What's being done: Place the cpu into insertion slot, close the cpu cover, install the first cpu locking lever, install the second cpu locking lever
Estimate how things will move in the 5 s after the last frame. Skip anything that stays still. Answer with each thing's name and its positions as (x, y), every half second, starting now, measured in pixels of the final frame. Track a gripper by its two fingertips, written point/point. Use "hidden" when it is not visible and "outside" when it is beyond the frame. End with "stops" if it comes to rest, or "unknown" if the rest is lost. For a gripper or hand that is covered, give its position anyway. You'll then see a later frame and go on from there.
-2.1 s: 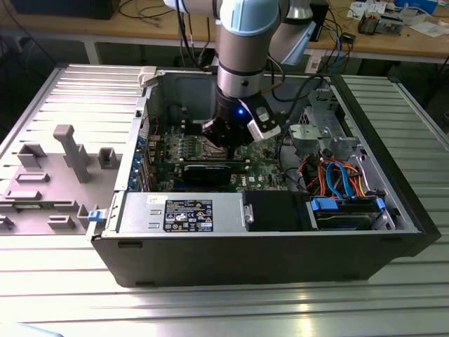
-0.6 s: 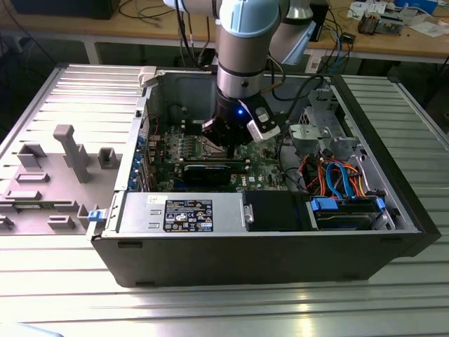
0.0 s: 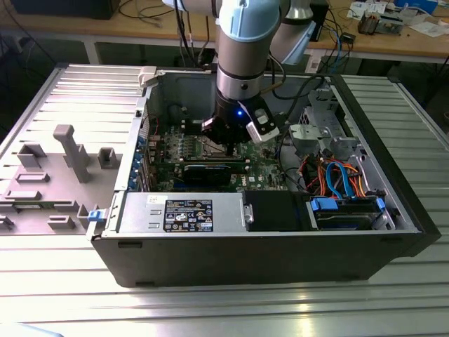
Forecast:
gripper: (229, 152)/(229, 152) (230, 153)/(229, 153) (230, 154)/(229, 154) (230, 155)/(229, 155) (230, 157)/(229, 157) (230, 159)/(230, 159) (230, 161)/(230, 161) stops

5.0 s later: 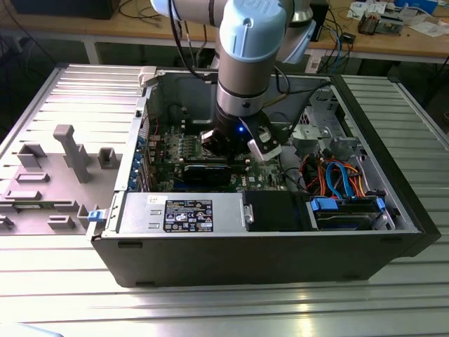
gripper: (230, 162)/(230, 162) (230, 158)/(230, 158) (230, 154)/(229, 154) (228, 154)/(228, 154) stops

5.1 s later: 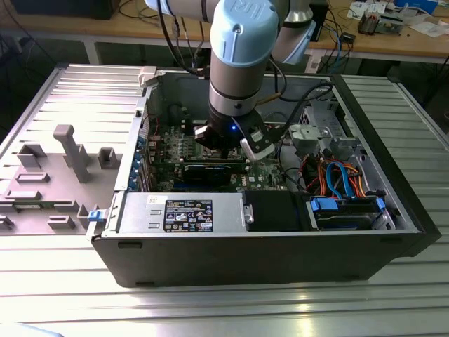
gripper: (224, 154)/(224, 154) (224, 154)/(224, 154) (224, 154)/(224, 154) (224, 154)/(223, 154) (223, 154)/(223, 154) (223, 154)/(223, 154) (220, 153)/(220, 153) (217, 152)/(217, 152) (213, 152)/(213, 152) (210, 152)/(210, 152) (207, 152)/(207, 152)

